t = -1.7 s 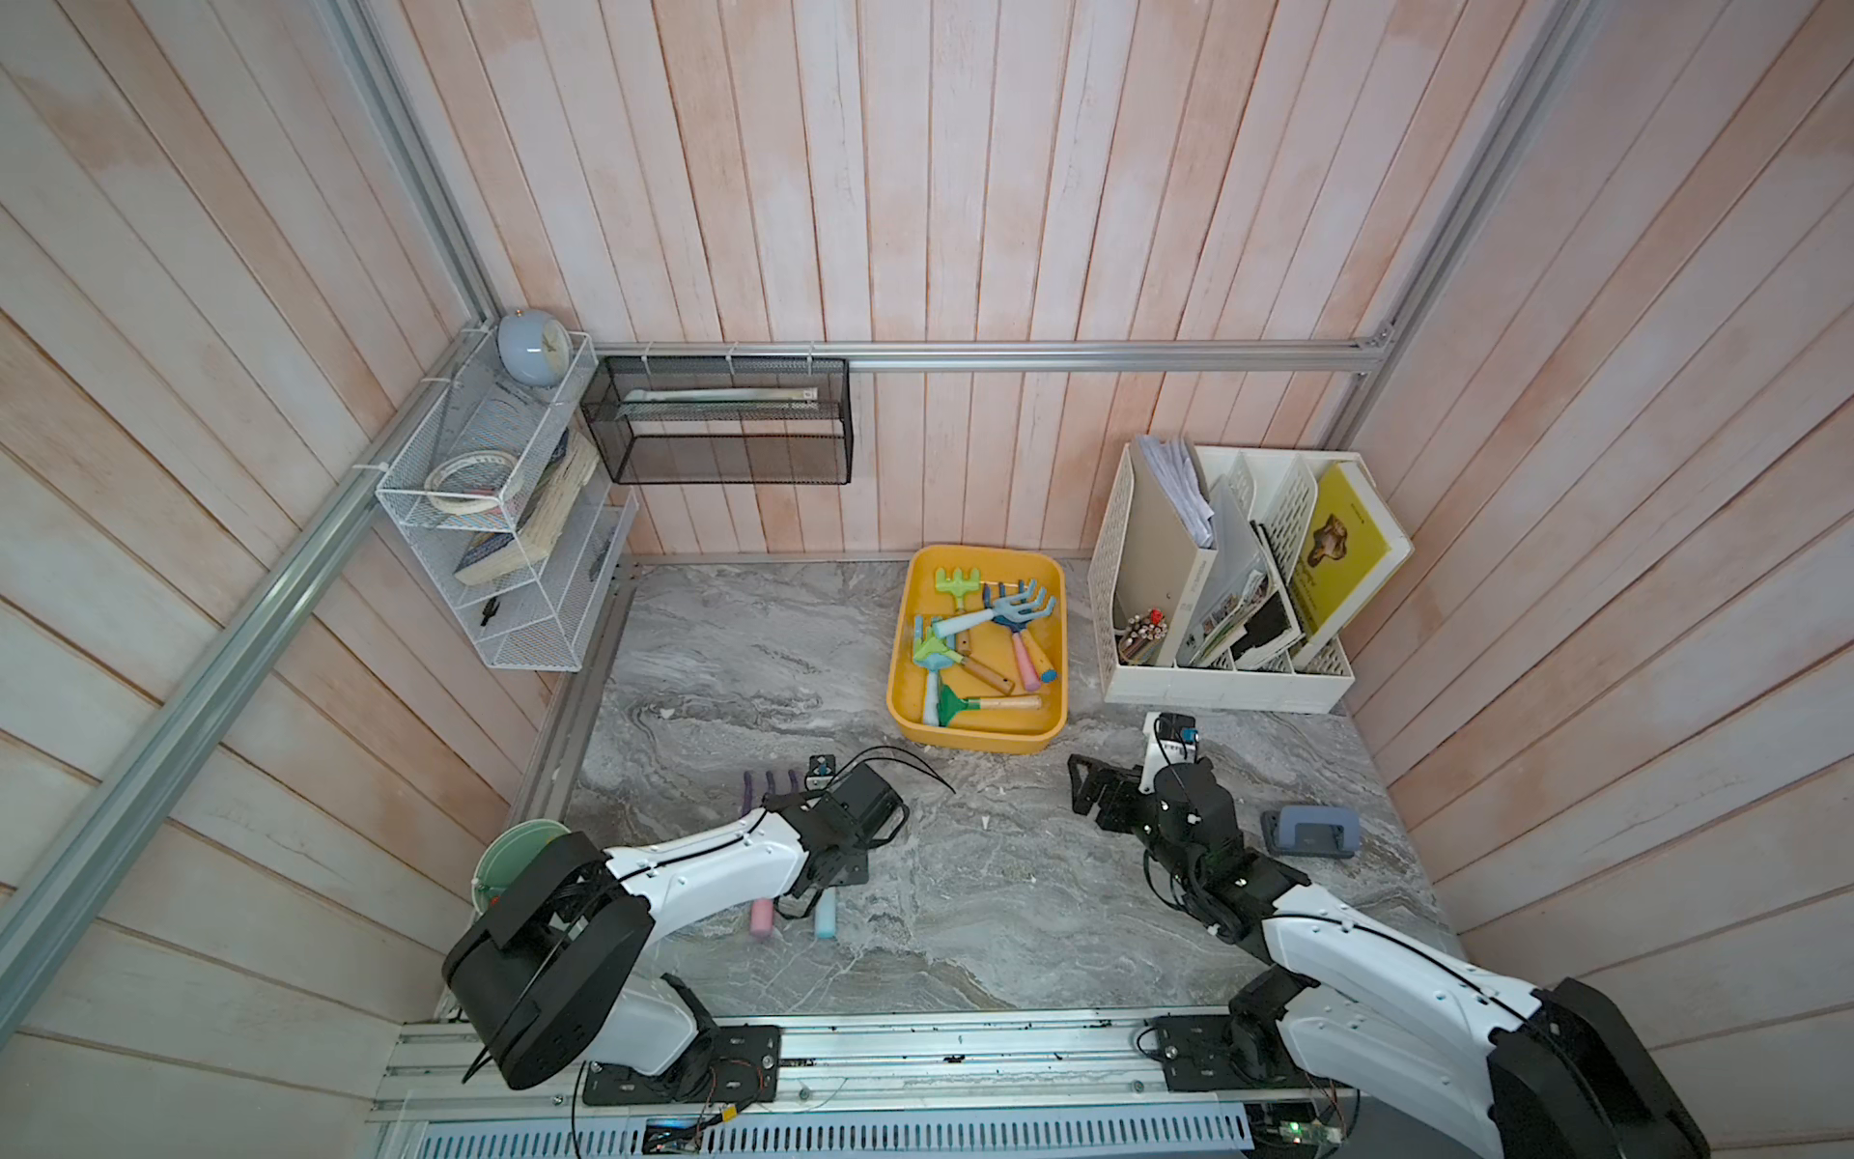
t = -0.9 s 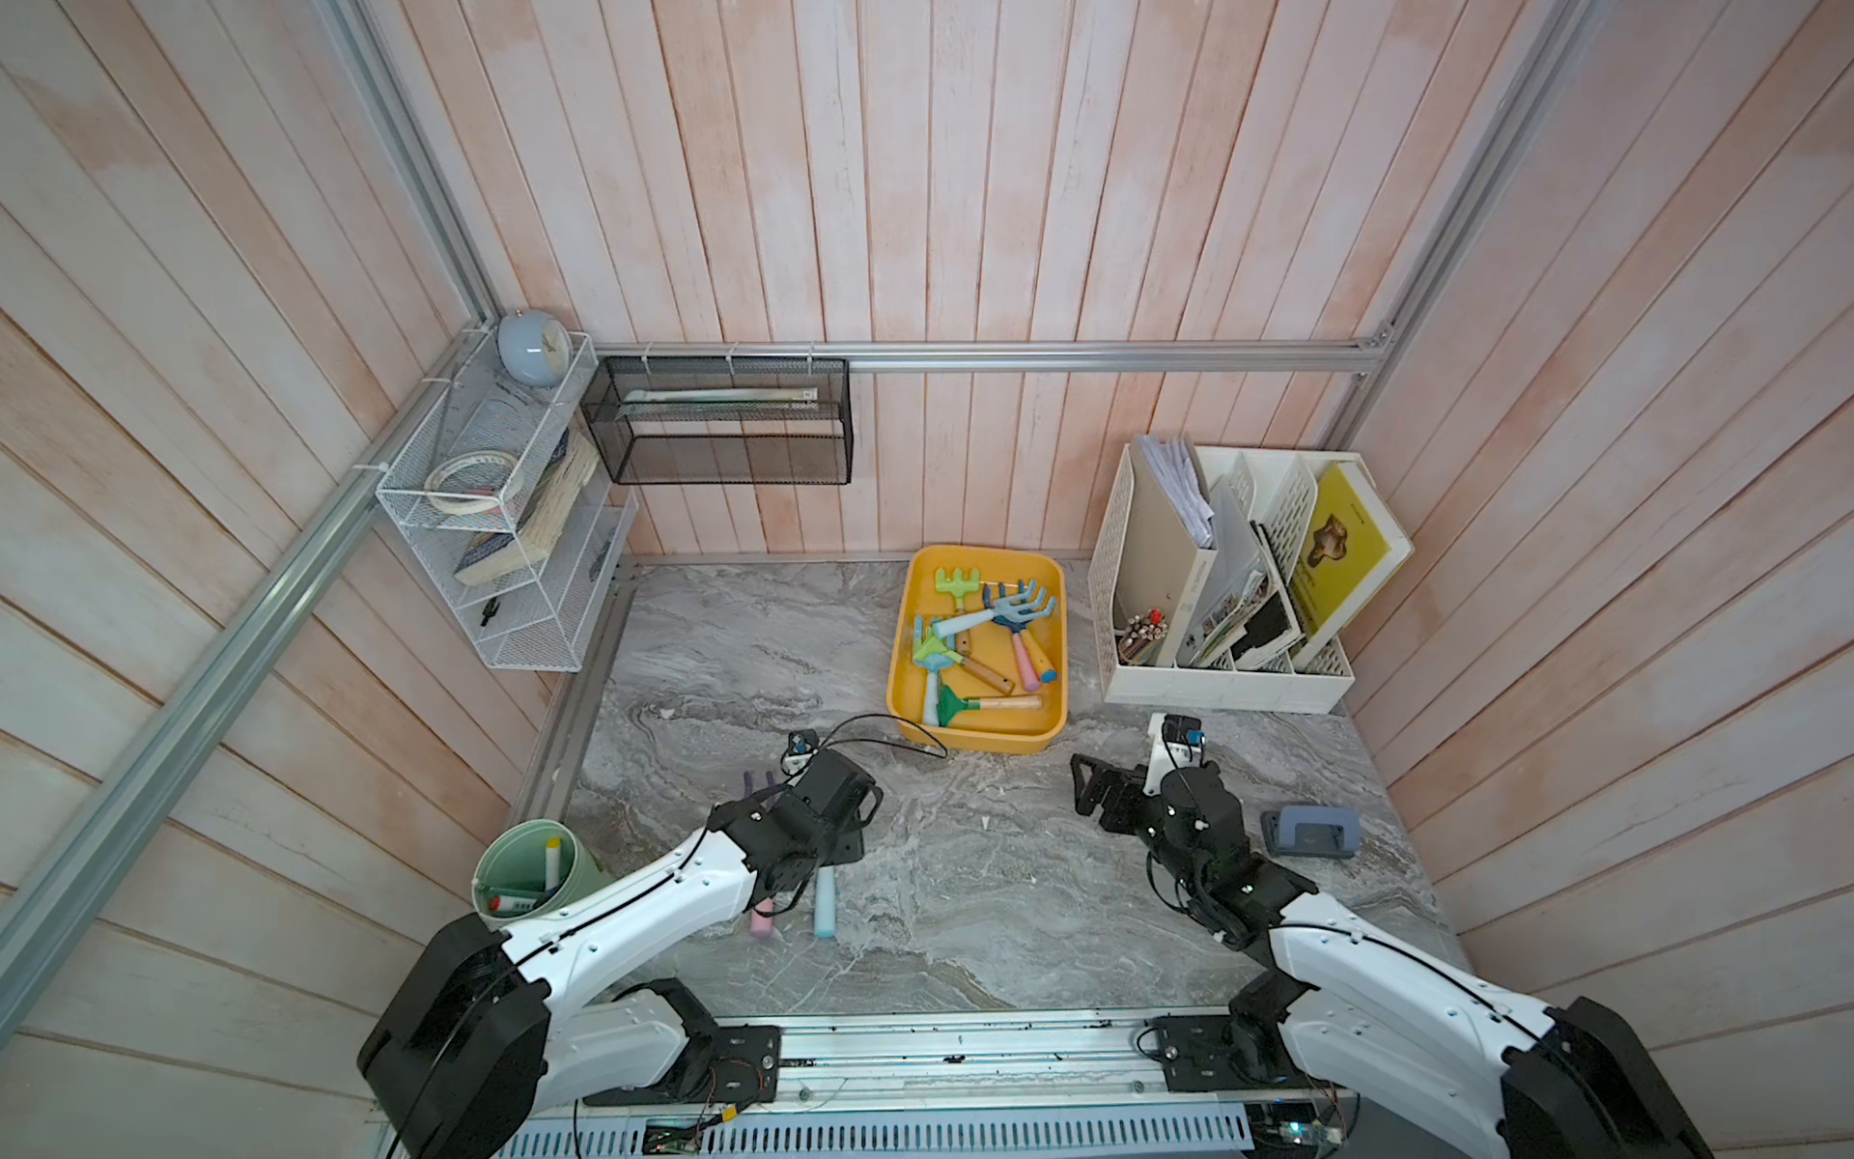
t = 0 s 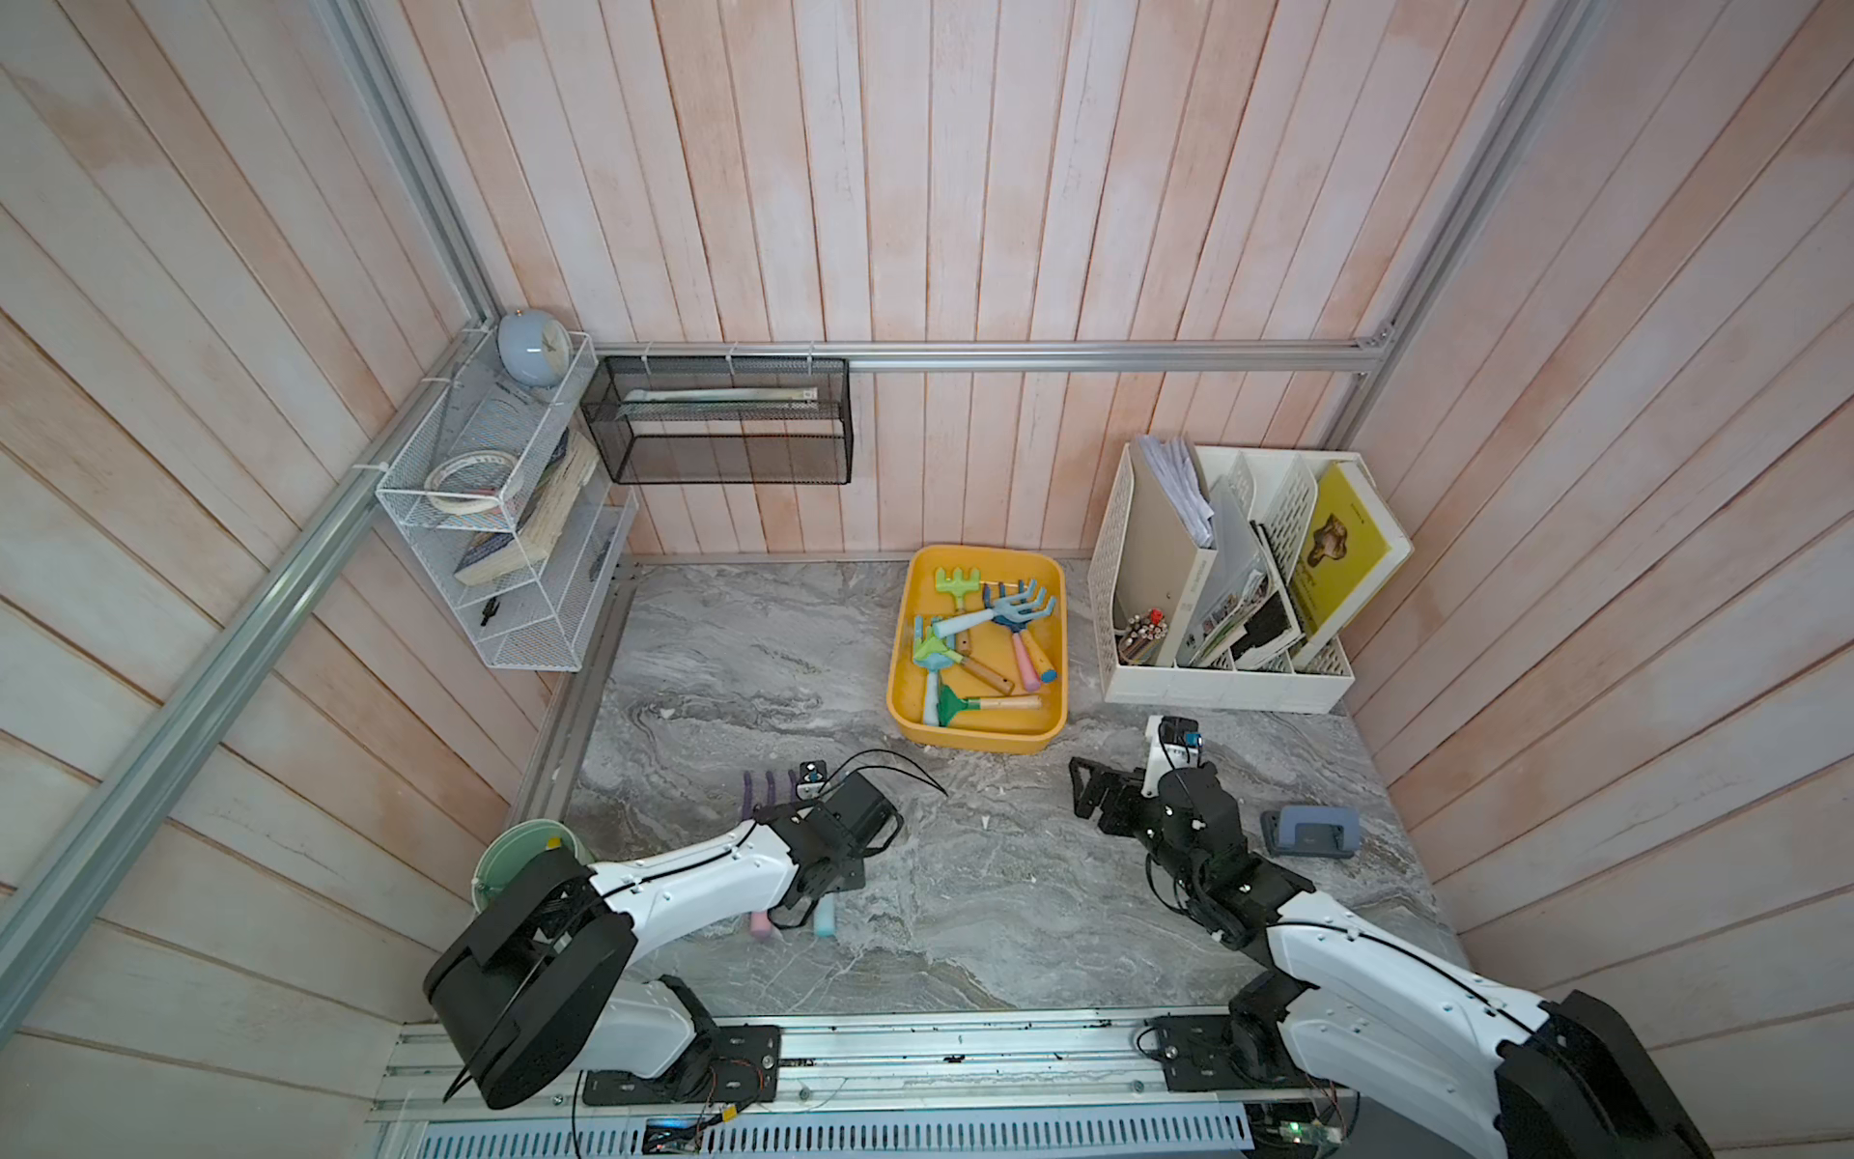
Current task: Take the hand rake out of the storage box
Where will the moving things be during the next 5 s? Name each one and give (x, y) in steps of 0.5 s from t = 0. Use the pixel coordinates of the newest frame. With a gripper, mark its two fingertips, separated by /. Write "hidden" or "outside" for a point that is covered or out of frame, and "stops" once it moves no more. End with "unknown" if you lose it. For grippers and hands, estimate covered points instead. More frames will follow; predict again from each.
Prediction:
light blue hand fork: (997, 611) (997, 611) (997, 611) (997, 611) (995, 611) (993, 611) (991, 611) (991, 612) (991, 611) (984, 631) (936, 820)
robot's left gripper: (815, 863)/(834, 861) (805, 861)/(837, 858) (781, 789)/(857, 780) (765, 801)/(840, 793) stops
robot's right gripper: (1073, 761)/(1133, 772) (1071, 764)/(1131, 775) (1023, 682)/(1071, 682) (998, 635)/(1035, 631) (995, 650)/(1029, 645) (973, 624)/(1014, 628) (959, 600)/(997, 623) (964, 608)/(985, 625) (964, 609)/(973, 617) (984, 615)/(995, 622) (930, 845)/(941, 843)

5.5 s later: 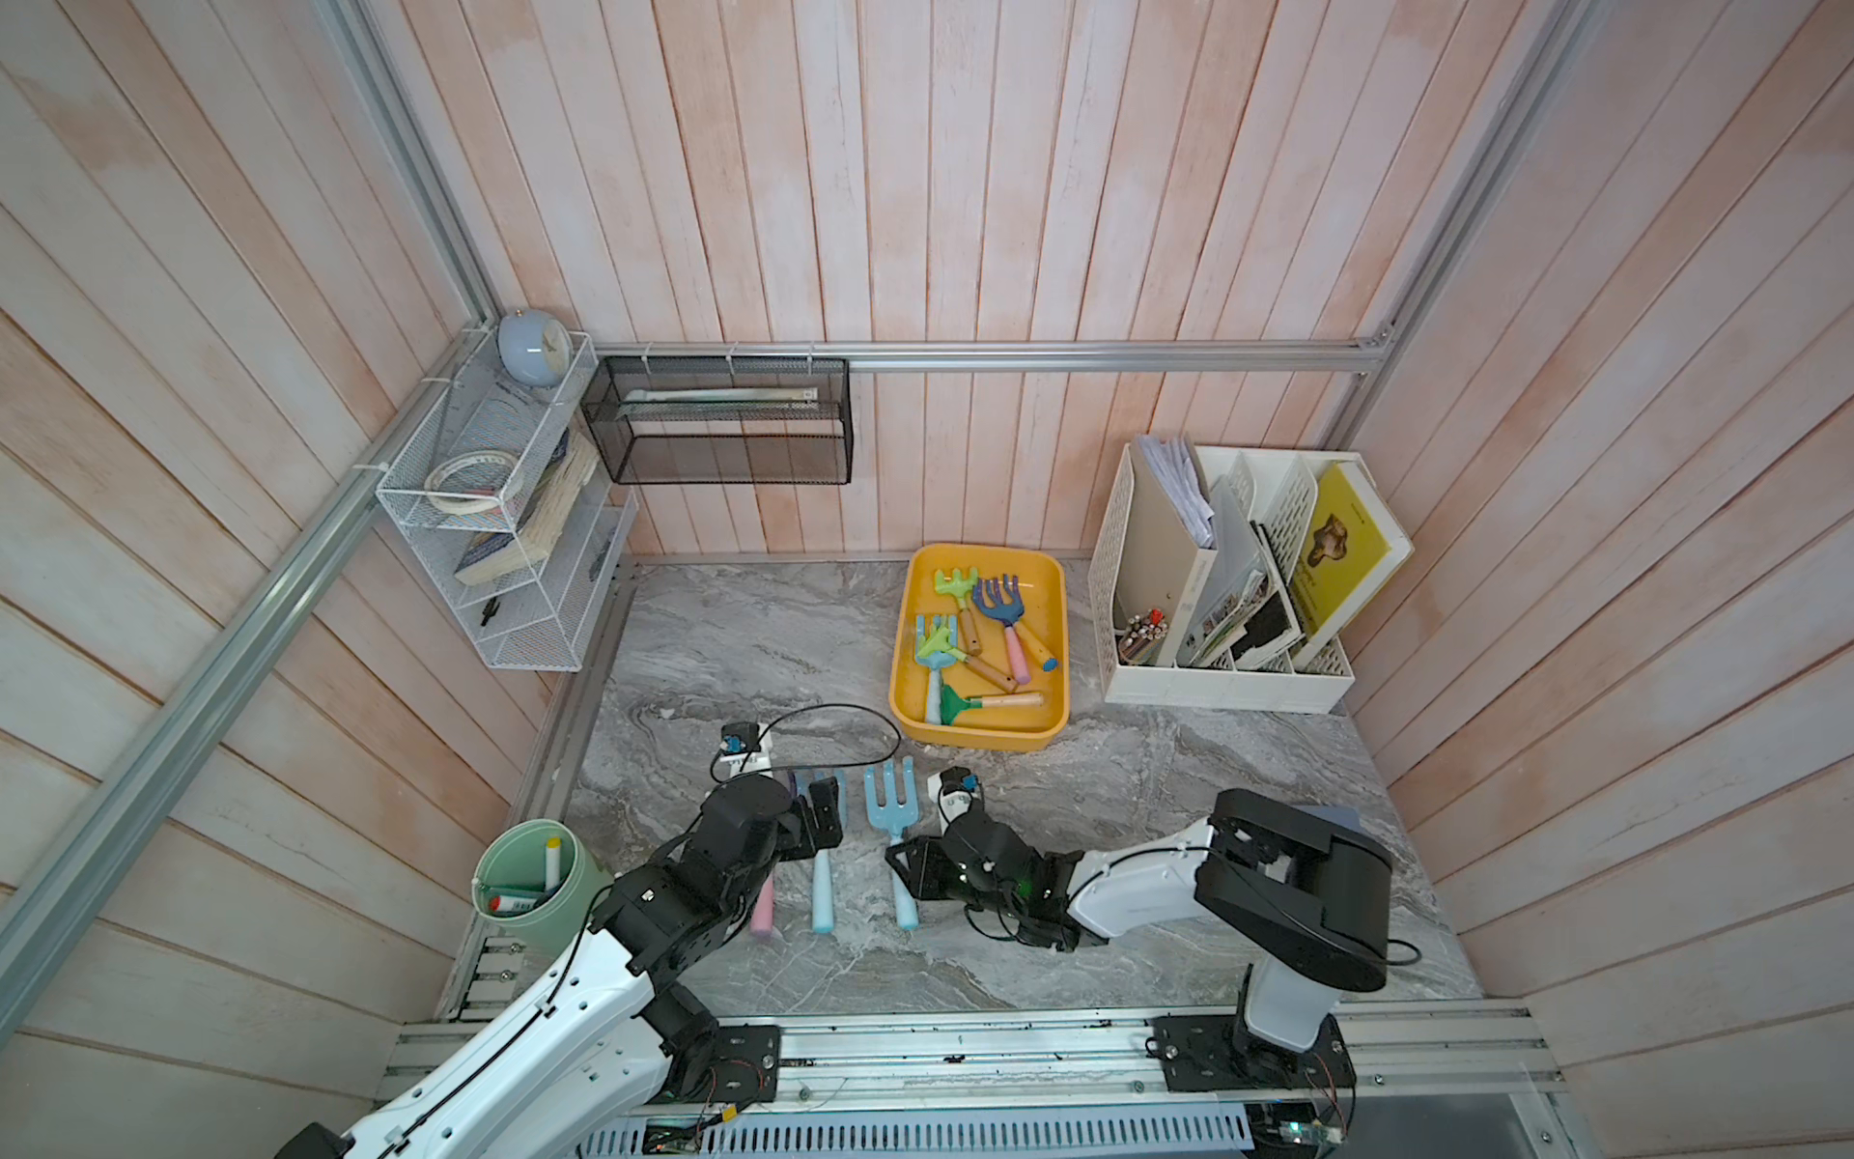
robot's left gripper: (760, 793)/(834, 784) (760, 794)/(835, 785) (760, 794)/(835, 786) (760, 794)/(835, 786) (760, 794)/(835, 786) (760, 794)/(835, 786) (760, 794)/(835, 786) (761, 796)/(835, 787) (763, 796)/(837, 787) (891, 731)/(941, 727) (943, 678)/(976, 676)
robot's right gripper: (887, 854)/(899, 854) (871, 857)/(884, 859) (857, 852)/(880, 856) (849, 853)/(873, 854) (849, 856)/(875, 853) (859, 859)/(876, 856) (853, 861)/(880, 857) (852, 889)/(881, 883) (863, 891)/(905, 880) (1089, 738)/(1161, 755) (1104, 762)/(1176, 776)

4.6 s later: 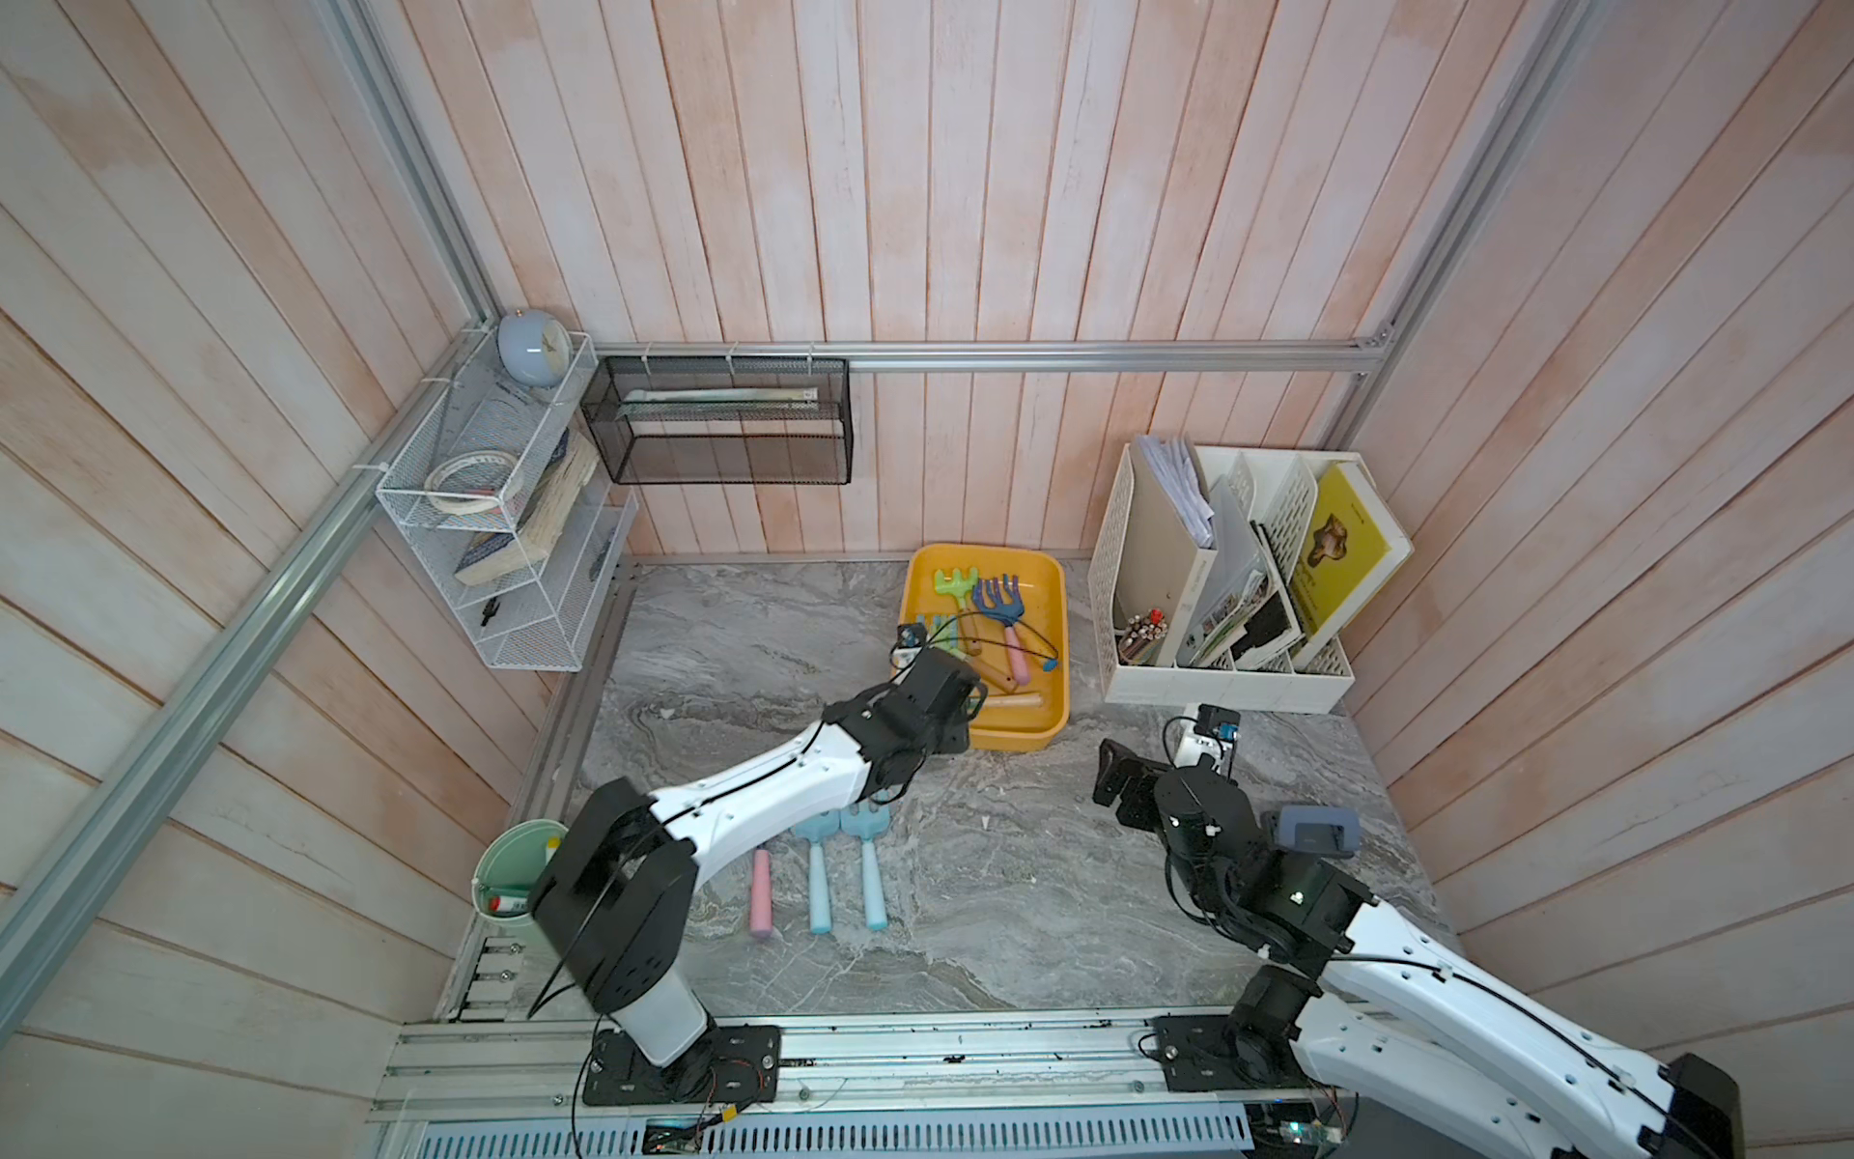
dark green rake with wooden handle: (982, 704) (982, 704) (982, 702) (980, 699) (983, 673) (988, 751) (990, 830) (986, 857) (983, 853) (982, 852) (957, 845)
robot's left gripper: (914, 713)/(956, 710) (934, 681)/(966, 679) (936, 665)/(953, 664) (939, 671)/(942, 671) (945, 627)/(947, 627) (955, 658)/(958, 660) (977, 797)/(978, 798) (991, 791)/(993, 794) (960, 752)/(1002, 805) (811, 700)/(880, 715) (785, 723)/(856, 732)
robot's right gripper: (1104, 743)/(1176, 762) (1105, 763)/(1177, 777) (1108, 762)/(1180, 776) (1108, 763)/(1179, 777) (1106, 763)/(1176, 777) (1095, 764)/(1163, 775) (1089, 772)/(1155, 783) (1056, 812)/(1108, 815) (1019, 852)/(1065, 843) (972, 871)/(1008, 858) (945, 872)/(958, 869)

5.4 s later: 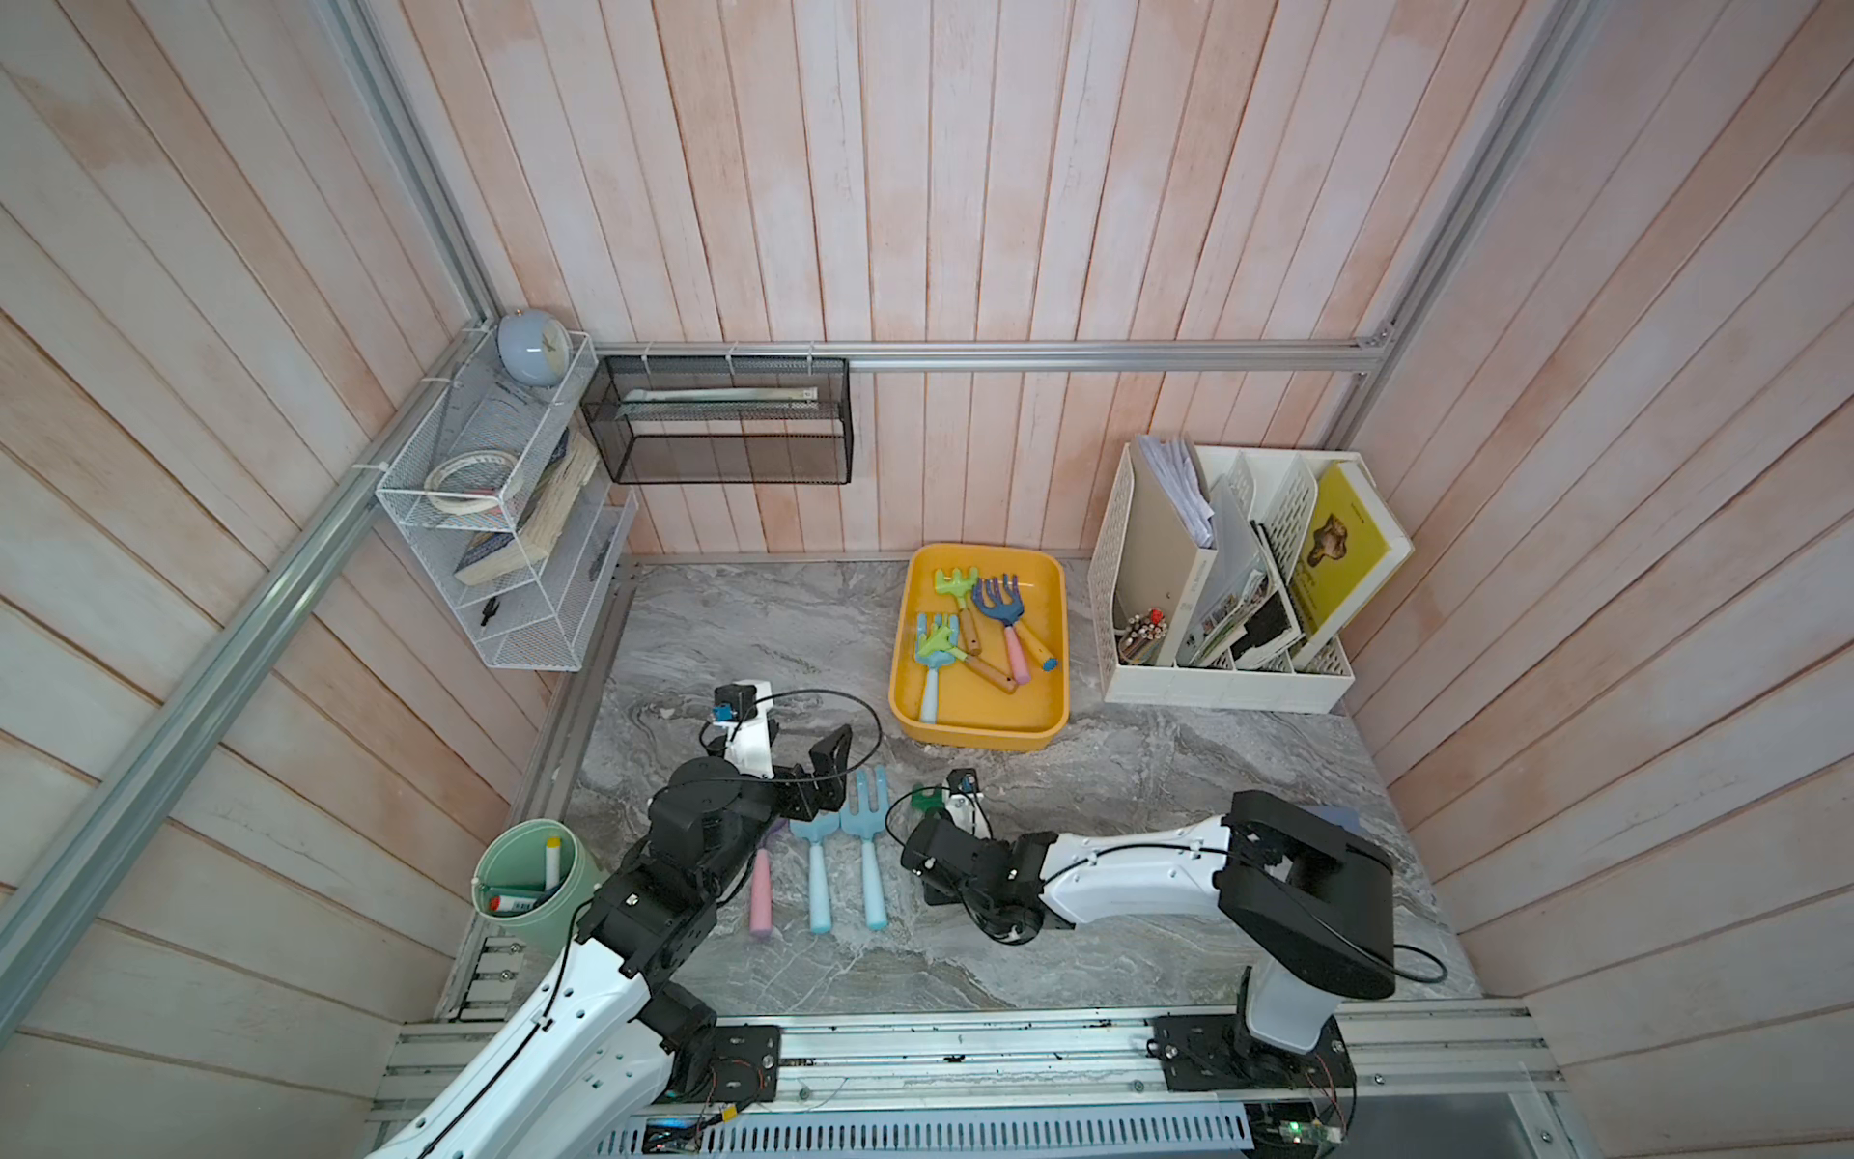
robot's left gripper: (777, 723)/(848, 731) (771, 725)/(844, 730) (766, 725)/(839, 728) (768, 726)/(841, 729) (768, 726)/(841, 729) (831, 717)/(891, 721) (960, 659)/(996, 659) (960, 673)/(1002, 670) (962, 668)/(989, 667) (937, 674)/(969, 674) (942, 681)/(957, 681)
robot's right gripper: (937, 856)/(950, 855) (920, 846)/(933, 845) (909, 844)/(922, 843) (913, 846)/(925, 845) (895, 846)/(946, 842) (992, 788)/(1063, 789) (1080, 782)/(1150, 789) stops

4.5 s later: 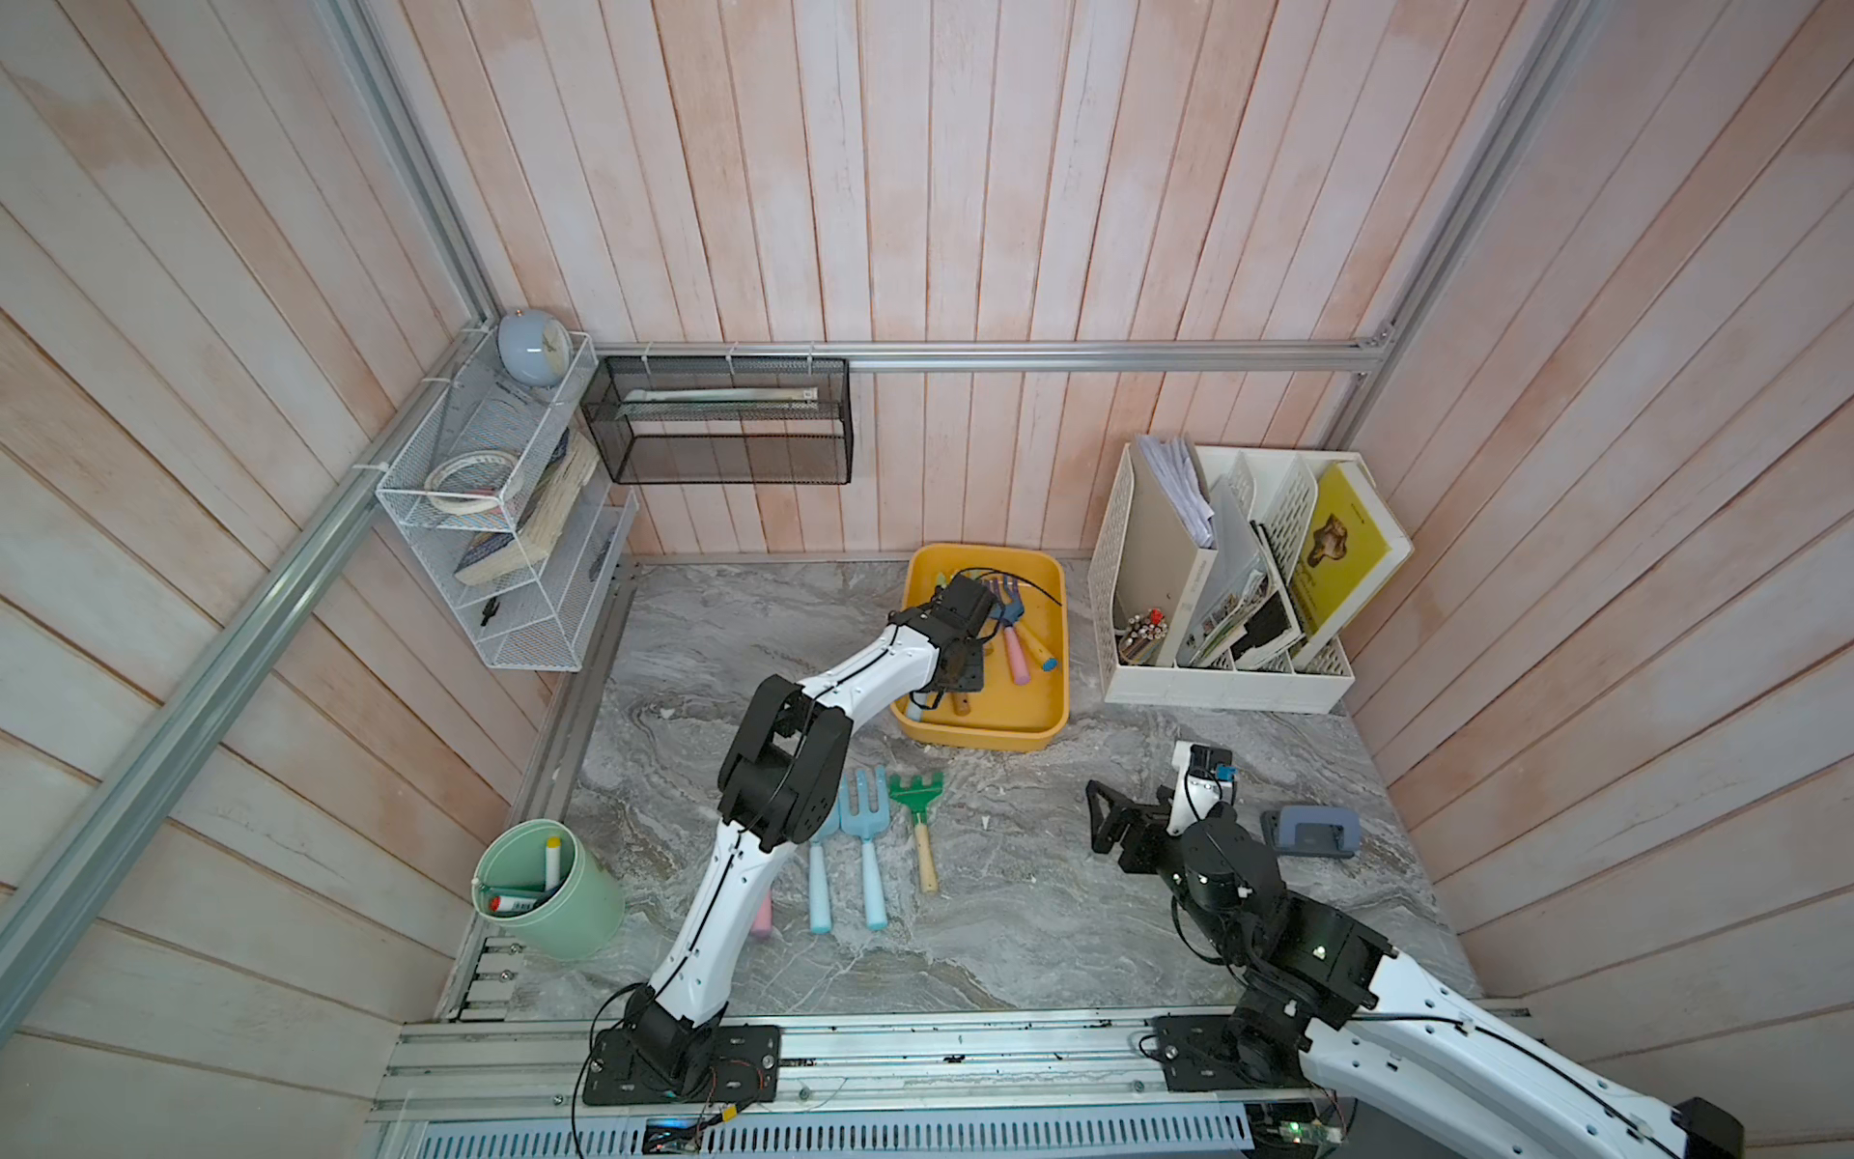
lime green rake with wooden handle: (953, 661) (954, 653) (955, 646) (962, 673) (990, 817) stops
robot's left gripper: (937, 674)/(969, 674) (942, 681)/(957, 681) (951, 660)/(966, 660) (958, 710)/(975, 710) (975, 858)/(993, 858) (978, 866)/(995, 864) (977, 859)/(1006, 857) (900, 789)/(967, 778) (807, 780)/(869, 766) stops
robot's right gripper: (1090, 784)/(1156, 790) (1090, 784)/(1156, 790) (1090, 783)/(1156, 789) (1093, 781)/(1158, 789) (1099, 786)/(1167, 797) (1098, 786)/(1164, 797) (1097, 785)/(1163, 796) (1070, 800)/(1124, 807) (982, 849)/(1023, 846) (969, 848)/(998, 846) (974, 849)/(993, 848)

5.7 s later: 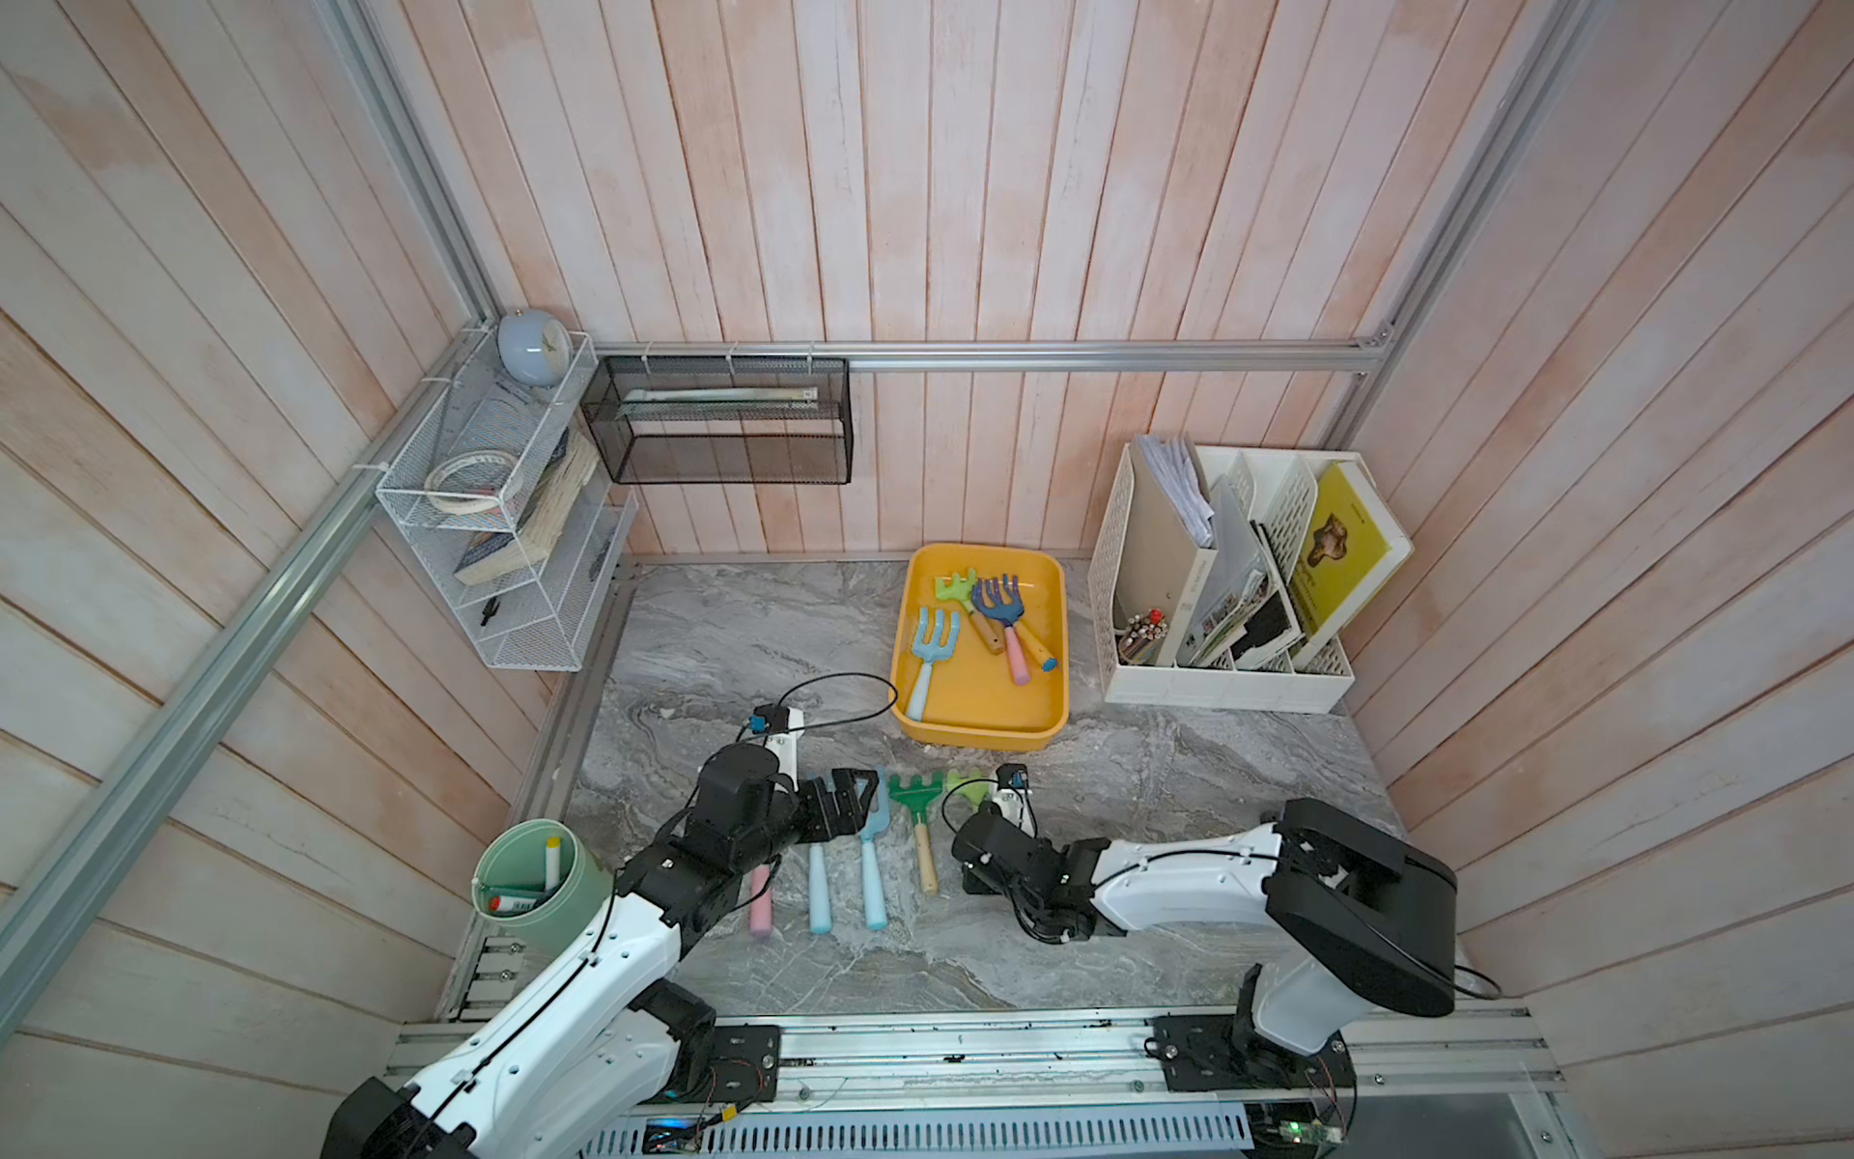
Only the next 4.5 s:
light blue hand fork: (930, 658) (930, 658) (930, 658) (929, 658) (925, 658) (930, 661) (959, 652) (959, 652) (955, 654) (968, 637)
robot's right gripper: (968, 843)/(990, 843) (954, 822)/(1013, 818) (983, 677)/(1039, 676) (944, 664)/(981, 663) (903, 676)/(941, 676) (925, 674)/(952, 673) (955, 658)/(992, 655) (947, 668)/(984, 658) (950, 673)/(967, 668) (962, 651)/(975, 648)

